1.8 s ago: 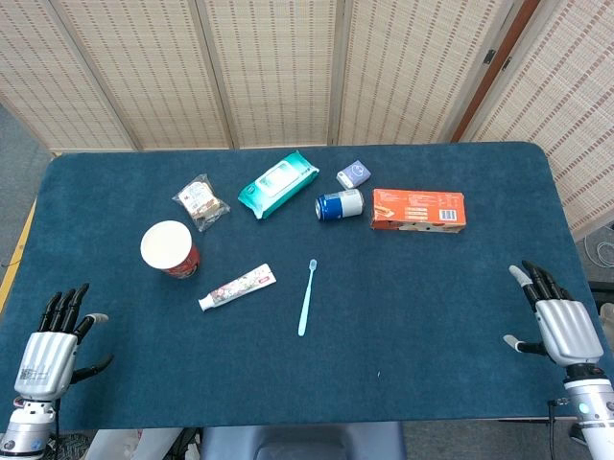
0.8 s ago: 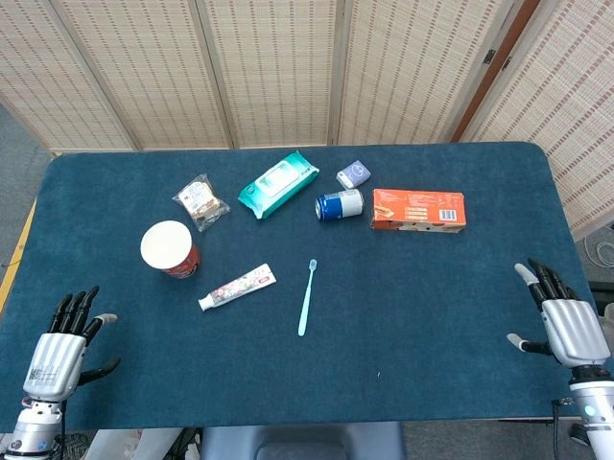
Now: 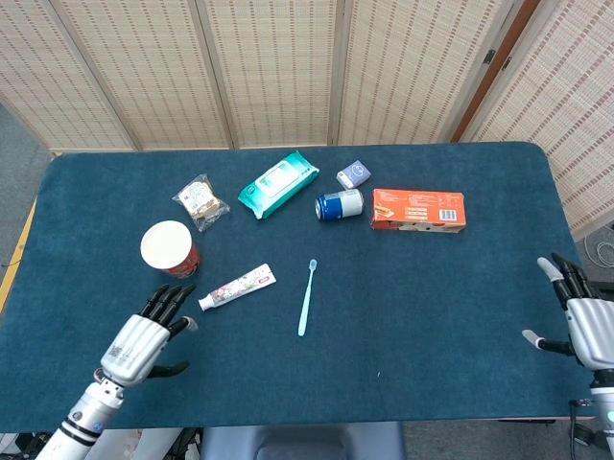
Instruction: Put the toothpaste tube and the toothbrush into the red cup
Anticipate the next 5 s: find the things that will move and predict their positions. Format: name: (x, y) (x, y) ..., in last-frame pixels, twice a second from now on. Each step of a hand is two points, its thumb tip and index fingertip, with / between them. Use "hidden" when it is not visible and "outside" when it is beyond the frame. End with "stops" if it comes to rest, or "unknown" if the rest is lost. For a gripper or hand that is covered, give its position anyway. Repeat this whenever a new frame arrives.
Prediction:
left robot hand: (189, 363)/(196, 328) (226, 346)/(236, 313) (235, 325)/(252, 280) (232, 315)/(252, 261) (225, 310)/(246, 254) (221, 303)/(243, 251) (229, 302)/(242, 262) (241, 303)/(244, 274) (243, 300)/(244, 275) (241, 297)/(239, 275) (239, 295)/(236, 274)
right robot hand: (523, 332)/(538, 259) (528, 331)/(545, 257) (529, 331)/(548, 257) (530, 331)/(549, 257) stops

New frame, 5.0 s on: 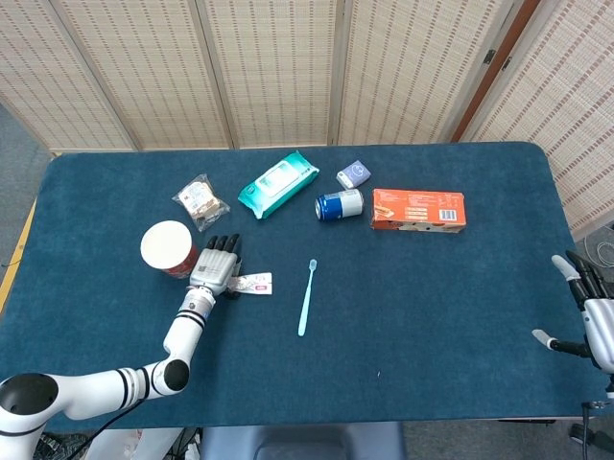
white floral toothpaste tube: (235, 284) (236, 286) (236, 288) (237, 287) (239, 285) (243, 279) (228, 243) (199, 226) (175, 227) (163, 230) (166, 233)
left robot hand: (239, 295)/(236, 274) (238, 297)/(236, 276) (236, 299)/(236, 278) (242, 298)/(239, 278) (249, 296)/(244, 276) (253, 288)/(248, 268) (238, 255)/(230, 234) (205, 239)/(195, 217) (183, 238)/(171, 220) (171, 240)/(159, 223) (174, 243)/(162, 226)
right robot hand: (533, 332)/(553, 257) (533, 332)/(553, 257) (532, 332)/(551, 257) (530, 332)/(548, 257) (528, 332)/(547, 257) (528, 332)/(545, 258) (522, 335)/(536, 262) stops

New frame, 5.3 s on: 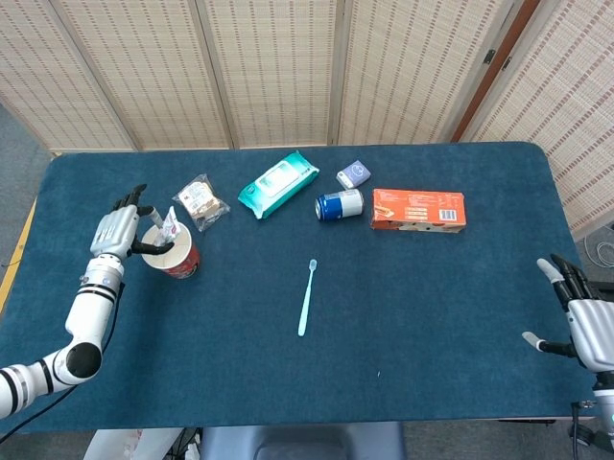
white floral toothpaste tube: (166, 234) (166, 238) (168, 242) (172, 244) stops
left robot hand: (174, 244)/(162, 227) (172, 250)/(161, 233) (174, 255)/(163, 237) (179, 256)/(168, 238) (179, 255)/(168, 233) (178, 252)/(166, 227) (177, 250)/(161, 224) (174, 247)/(161, 221) (172, 247)/(165, 216) (171, 247)/(169, 209) (168, 246)/(163, 202)

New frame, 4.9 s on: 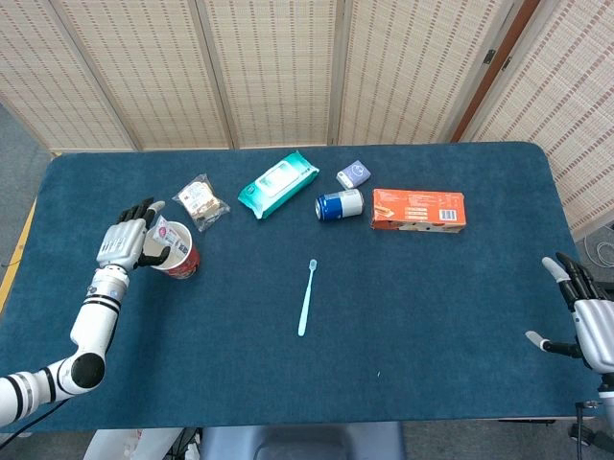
left robot hand: (169, 246)/(164, 203) (164, 243)/(158, 198) (181, 260)/(173, 202) (216, 294)/(220, 228) (251, 315)/(262, 251) (277, 325)/(291, 263) (294, 318)/(305, 257) (308, 312)/(312, 253) (314, 321)/(319, 261) (315, 327)/(321, 268) (307, 321)/(312, 262)
right robot hand: (526, 333)/(543, 259) (526, 333)/(542, 259) (525, 333)/(541, 259) (530, 333)/(549, 257) (537, 333)/(559, 257) (547, 332)/(572, 256) (550, 332)/(576, 256) (554, 332)/(582, 256) stops

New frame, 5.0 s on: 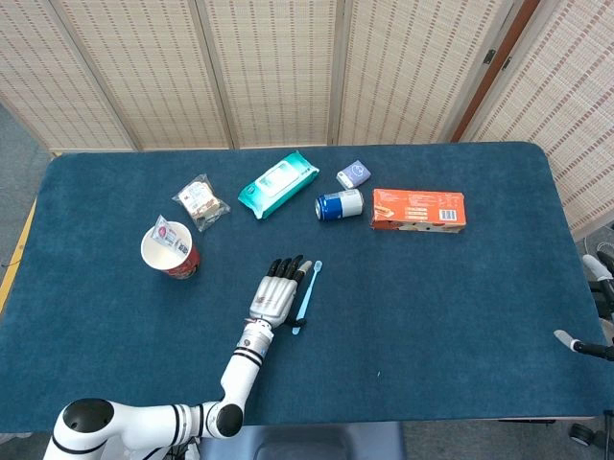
left robot hand: (307, 321)/(312, 262) (309, 326)/(314, 266) (302, 320)/(306, 261) (289, 306)/(292, 248) (288, 303)/(288, 254) (300, 309)/(298, 282) (300, 305)/(298, 285) (303, 302)/(301, 288) stops

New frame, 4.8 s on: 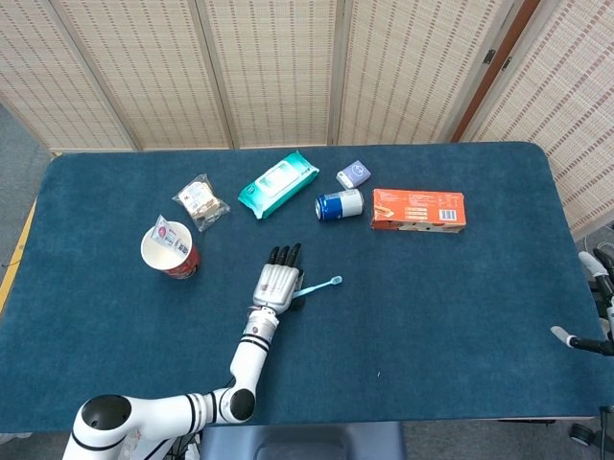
light blue toothbrush: (303, 291) (308, 293) (277, 265) (249, 253) (224, 243) (209, 233) (188, 226) (183, 232) (178, 234) stops
left robot hand: (304, 298)/(298, 289) (308, 300)/(301, 290) (278, 273)/(270, 264) (250, 260)/(242, 253) (225, 250)/(218, 242) (209, 241)/(201, 233) (189, 236)/(182, 226) (184, 240)/(175, 230) (180, 240)/(171, 230) (180, 241)/(168, 228) (179, 244)/(166, 227)
right robot hand: (552, 328)/(579, 253) (547, 329)/(573, 255) (540, 330)/(562, 257) (537, 335)/(558, 259) (535, 337)/(554, 261) (528, 339)/(544, 264) stops

